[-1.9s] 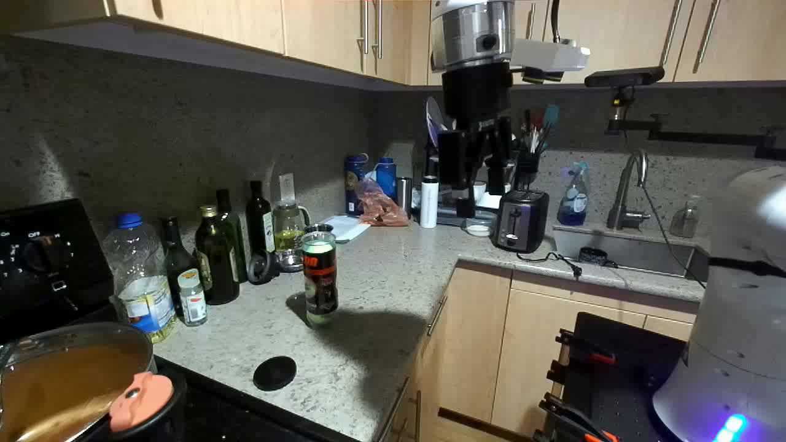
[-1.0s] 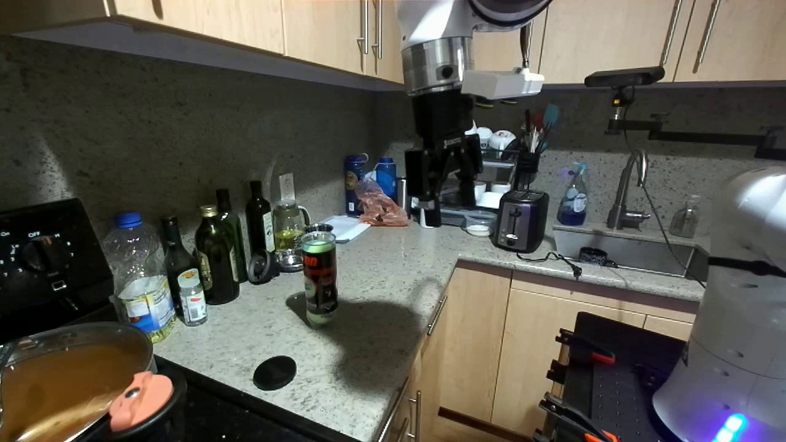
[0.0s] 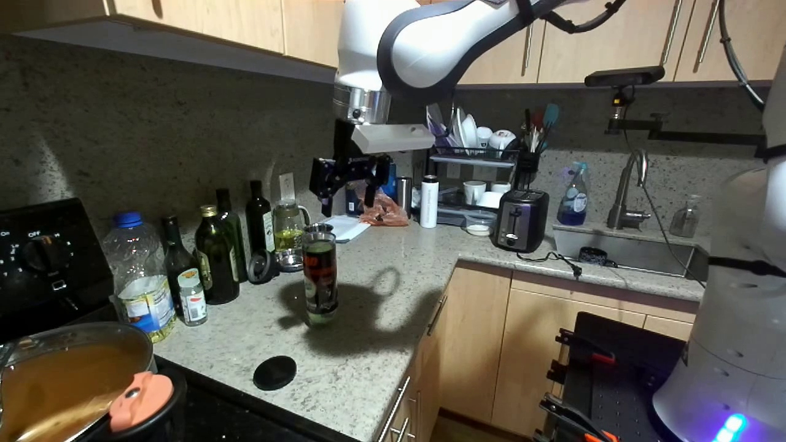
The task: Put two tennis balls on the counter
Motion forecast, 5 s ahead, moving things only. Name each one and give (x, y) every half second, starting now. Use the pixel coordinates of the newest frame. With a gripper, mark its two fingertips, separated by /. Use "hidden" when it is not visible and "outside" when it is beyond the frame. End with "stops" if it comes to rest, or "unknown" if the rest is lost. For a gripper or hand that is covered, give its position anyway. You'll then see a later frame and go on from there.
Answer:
clear tennis ball can with black and orange label: (319, 280) (319, 280) (319, 280) (319, 280) (316, 281) (311, 285) (304, 292) (307, 293) (310, 294) (314, 295) (318, 295)
green tennis ball: (318, 254) (318, 254) (318, 254) (318, 254) (313, 255) (307, 258) (302, 263) (307, 263) (312, 263) (319, 264) hidden
green tennis ball: (321, 309) (321, 309) (321, 309) (321, 309) (320, 310) (315, 315) (307, 326) stops
gripper: (366, 206)/(328, 214) (351, 197)/(313, 202) (350, 210)/(314, 217) (349, 229)/(316, 237) (332, 239)/(319, 242) (323, 242)/(322, 243) (316, 249)/(314, 249) (324, 249)/(322, 249) (331, 249)/(329, 249) (337, 251)/(336, 251) (347, 253)/(345, 253)

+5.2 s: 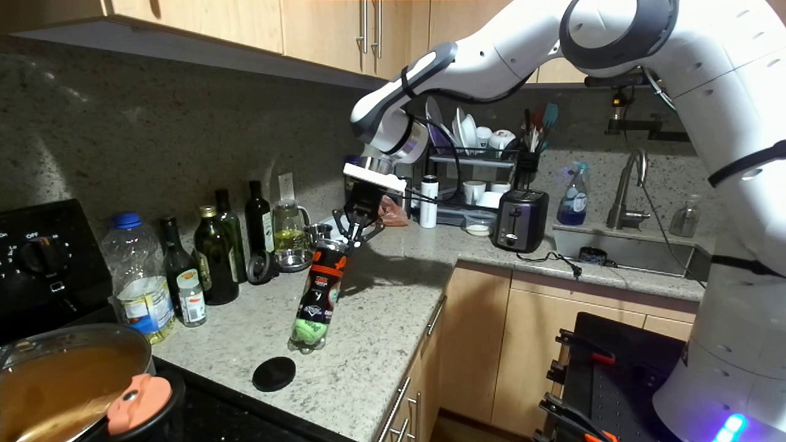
clear tennis ball can with black and orange label: (319, 296) (319, 303) (320, 304) (320, 304) (321, 304) (322, 305) (324, 306) (325, 307) stops
gripper: (348, 256)/(347, 256) (351, 268)/(349, 267) (352, 269)/(350, 268) (351, 268)/(350, 268) (353, 271)/(351, 270) (355, 274)/(354, 274) (357, 278)/(355, 278) (358, 284)/(356, 283) (360, 291)/(358, 290) (359, 294)/(358, 294) (363, 298)/(356, 297)

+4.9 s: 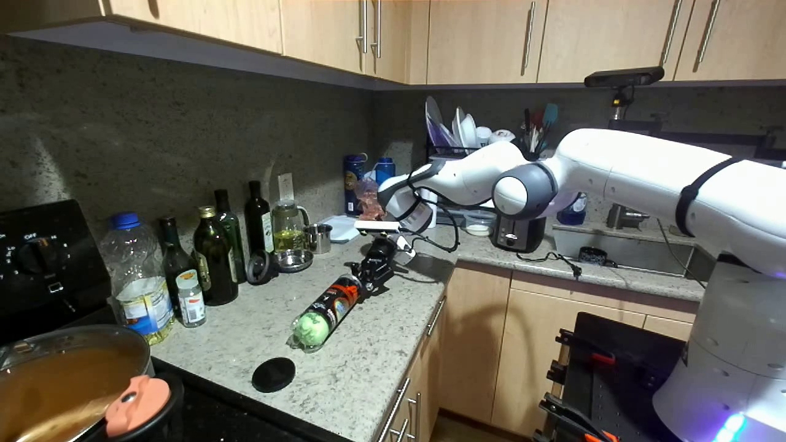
clear tennis ball can with black and orange label: (327, 312) (331, 313) (334, 314) (344, 316) (352, 318) (358, 319) stops
green tennis ball: (312, 329) (316, 330) (321, 331) (331, 334) (340, 336) (346, 337) stops
gripper: (361, 297)/(356, 296) (371, 297)/(351, 293) (369, 285)/(344, 279) (362, 278)/(338, 270) (353, 269)/(328, 260) (349, 258)/(321, 250) (355, 253)/(326, 248) (359, 267)/(324, 261) (373, 276)/(335, 272) (371, 278)/(333, 273) (365, 296)/(329, 288)

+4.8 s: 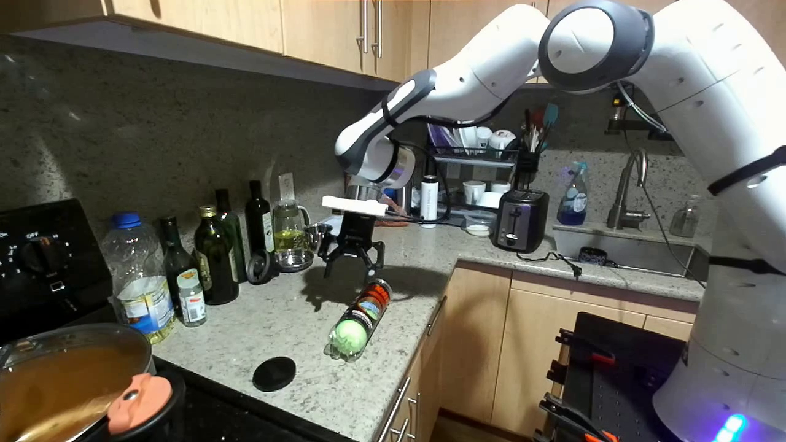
clear tennis ball can with black and orange label: (361, 319) (361, 319) (361, 319) (360, 319) (360, 319) (360, 319) (356, 319) (335, 315) (330, 313) stops
green tennis ball: (350, 336) (351, 336) (351, 336) (349, 336) (349, 337) (349, 337) (346, 338) (323, 334) (316, 331) stops
gripper: (364, 286)/(328, 279) (369, 300)/(334, 290) (379, 283)/(343, 273) (398, 301)/(361, 293) (389, 315)/(353, 305) (383, 322)/(353, 313) (371, 321)/(345, 314) (349, 319)/(325, 311) (342, 317)/(317, 307) (346, 318)/(313, 304) (339, 318)/(305, 304)

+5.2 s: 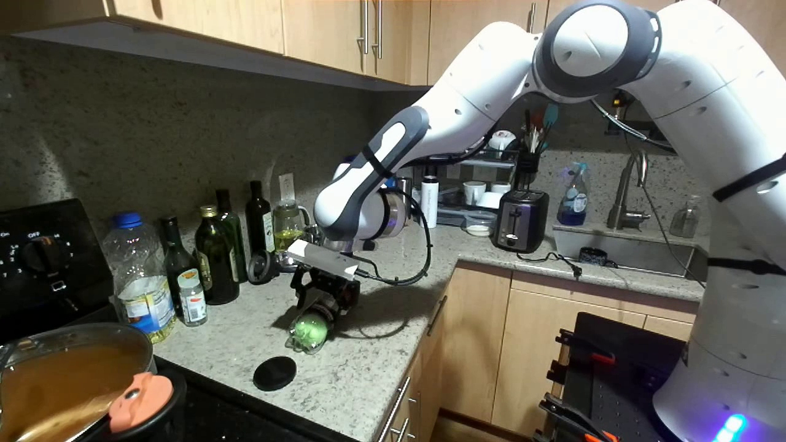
green tennis ball: hidden hidden hidden hidden hidden hidden (362, 268) (382, 254) (397, 246) (408, 243) (410, 242)
green tennis ball: hidden hidden hidden hidden hidden hidden (352, 275) (360, 261) (367, 244) (369, 232) (370, 227)
green tennis ball: (311, 329) (314, 330) (314, 330) (311, 328) (301, 316) (299, 314) (301, 318) (306, 323) (312, 325) (318, 321) (319, 319)
gripper: (336, 320)/(302, 306) (337, 329)/(302, 319) (333, 330)/(307, 323) (329, 329)/(304, 321) (319, 317)/(293, 307) (318, 314)/(292, 304) (321, 317)/(295, 308) (325, 323)/(298, 314) (330, 326)/(303, 318) (336, 320)/(301, 310) (338, 319)/(302, 309)

